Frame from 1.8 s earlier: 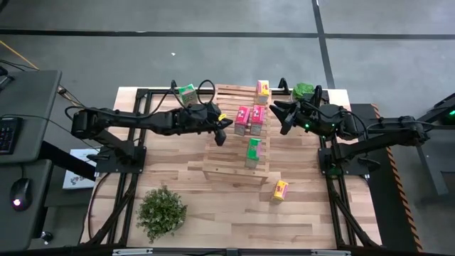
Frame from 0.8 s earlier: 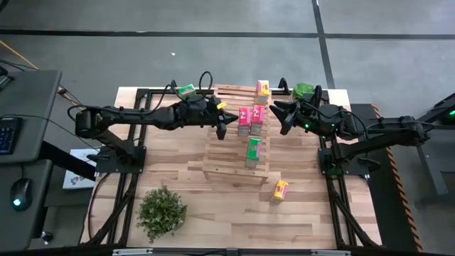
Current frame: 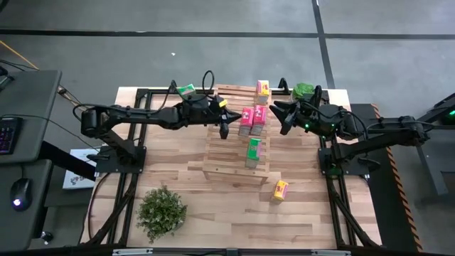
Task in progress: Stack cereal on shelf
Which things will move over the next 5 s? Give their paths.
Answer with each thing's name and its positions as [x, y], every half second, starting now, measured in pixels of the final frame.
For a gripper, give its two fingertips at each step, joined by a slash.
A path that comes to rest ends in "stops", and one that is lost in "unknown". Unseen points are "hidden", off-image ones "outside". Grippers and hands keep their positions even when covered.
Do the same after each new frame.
robot's left gripper: [241, 115]/[241, 115] [221, 93]/[221, 93] [191, 78]/[193, 80] [184, 70]/[192, 77] [182, 87]/[190, 94] [185, 82]/[191, 91] [183, 79]/[190, 90] [179, 83]/[185, 95] [183, 84]/[188, 95] stops

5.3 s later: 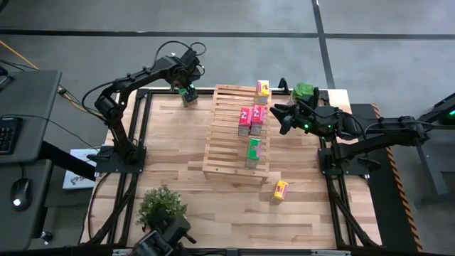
green cereal box: [188, 95] [188, 95] [189, 95] [188, 94] [189, 84] [201, 90] [215, 128] [223, 149] stops
robot's left gripper: [185, 83]/[191, 93] [184, 84]/[190, 95] [184, 84]/[190, 95] [184, 84]/[188, 91] [181, 76]/[186, 83] [191, 63]/[196, 71] [204, 125]/[201, 136] [223, 138]/[218, 148] [227, 141]/[221, 153] [226, 130]/[220, 145] [201, 137]/[201, 141]

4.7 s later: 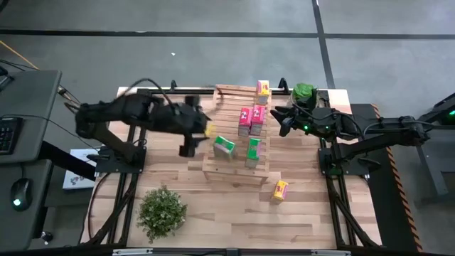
robot's left gripper: [212, 120]/[210, 137] [204, 158]/[204, 159] [218, 160]/[218, 160] [217, 151]/[217, 151] [218, 141]/[218, 141] [222, 140]/[222, 140] [222, 135]/[222, 135] [224, 136]/[224, 136] [223, 142]/[223, 142] [226, 148]/[226, 148] [225, 155]/[225, 155]

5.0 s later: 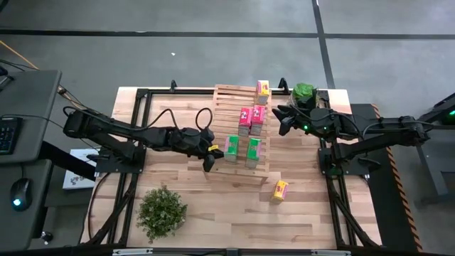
robot's left gripper: [225, 155]/[225, 155] [227, 153]/[227, 153] [227, 153]/[227, 153] [228, 152]/[228, 152] [228, 150]/[228, 150] [228, 148]/[228, 148] [229, 145]/[229, 145] [229, 146]/[229, 146] [210, 123]/[210, 123] [202, 110]/[202, 110] [203, 114]/[203, 114]
robot's right gripper: [273, 109]/[277, 107] [273, 109]/[277, 107] [273, 109]/[277, 107] [273, 109]/[277, 107] [273, 109]/[277, 107] [272, 110]/[277, 107] [272, 110]/[277, 107] [272, 110]/[277, 107] [281, 99]/[283, 95] [301, 142]/[307, 139] [294, 178]/[309, 179]

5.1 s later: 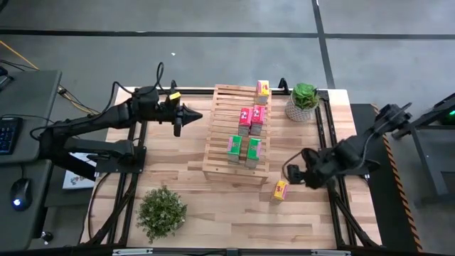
yellow cereal box: [279, 192] [279, 192] hidden hidden hidden hidden [265, 166] [249, 108] [242, 88] [245, 92] [245, 94]
robot's left gripper: [203, 116]/[203, 116] [202, 114]/[202, 114] [202, 114]/[202, 114] [202, 114]/[202, 114] [202, 113]/[202, 113] [202, 113]/[202, 113] [202, 112]/[202, 112] [203, 106]/[203, 106] [201, 101]/[201, 101] stops
robot's right gripper: [291, 183]/[306, 186] [278, 189]/[293, 193] [272, 189]/[287, 193] [274, 189]/[289, 192] [277, 190]/[288, 191] [284, 200]/[293, 197] [278, 150]/[280, 148] [255, 83]/[262, 78] [237, 83]/[245, 80] [244, 82]/[254, 82] [240, 86]/[250, 87]

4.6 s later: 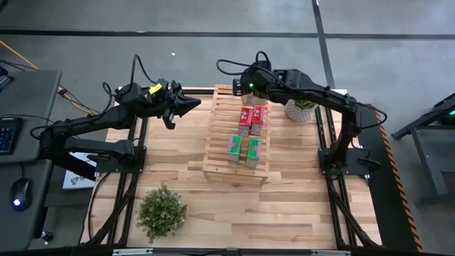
robot's left gripper: [201, 101]/[201, 101] [201, 101]/[201, 101] [201, 101]/[201, 101] [201, 101]/[201, 101] [201, 101]/[201, 101] [201, 101]/[201, 101] [201, 101]/[201, 101] [201, 101]/[201, 101] [201, 101]/[201, 101] [207, 87]/[207, 87] [229, 92]/[229, 92]
robot's right gripper: [244, 82]/[254, 82] [239, 87]/[249, 88] [240, 85]/[250, 87] [241, 85]/[250, 86] [242, 83]/[251, 85] [243, 82]/[252, 84] [241, 83]/[253, 85] [242, 80]/[254, 82] [241, 72]/[254, 71] [278, 87]/[279, 87] [290, 108]/[290, 108]

